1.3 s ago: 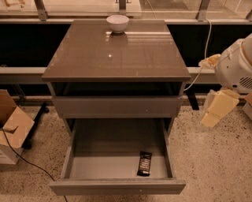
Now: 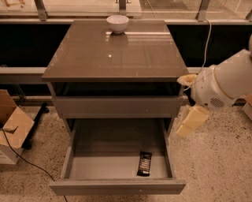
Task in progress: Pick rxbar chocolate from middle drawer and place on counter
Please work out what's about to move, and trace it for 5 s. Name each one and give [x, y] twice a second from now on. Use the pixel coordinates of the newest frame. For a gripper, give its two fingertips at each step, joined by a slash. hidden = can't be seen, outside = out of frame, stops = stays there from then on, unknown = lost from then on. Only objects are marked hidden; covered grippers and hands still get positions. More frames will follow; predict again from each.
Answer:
robot gripper with yellow fingers: [178, 80]/[177, 138] [166, 92]/[159, 144] [162, 99]/[155, 148] [161, 102]/[154, 149] [155, 105]/[148, 151] [149, 110]/[143, 154] [149, 118]/[142, 158] [150, 124]/[142, 162] [148, 127]/[141, 164] [146, 133]/[139, 168] [147, 139]/[139, 172]

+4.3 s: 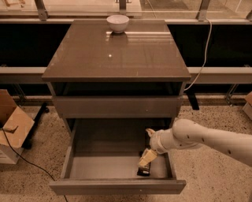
black rxbar chocolate bar: [144, 164] [144, 164] [144, 164] [144, 163] [145, 161] [145, 159] [146, 159] [147, 154] [149, 138] [150, 117] [150, 98]
robot gripper with yellow fingers: [146, 130]/[139, 165] [147, 137]/[139, 171] [148, 142]/[139, 174] [149, 146]/[138, 175] [148, 148]/[139, 171] [147, 149]/[139, 167] [146, 149]/[139, 166] [147, 144]/[141, 160] [148, 128]/[143, 144] [148, 106]/[144, 125] [148, 86]/[145, 107]

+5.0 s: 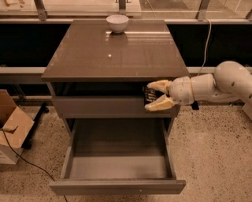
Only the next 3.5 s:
black rxbar chocolate bar: [150, 98] [150, 77] [148, 73] [144, 64] [142, 54] [140, 51] [139, 49] [136, 49]
robot gripper with yellow fingers: [148, 86]/[145, 107] [147, 65]/[146, 88] [145, 61]/[144, 84] [143, 52]/[138, 74] [142, 43]/[134, 62] [141, 40]/[133, 58] [139, 38]/[131, 55] [137, 39]/[128, 56]

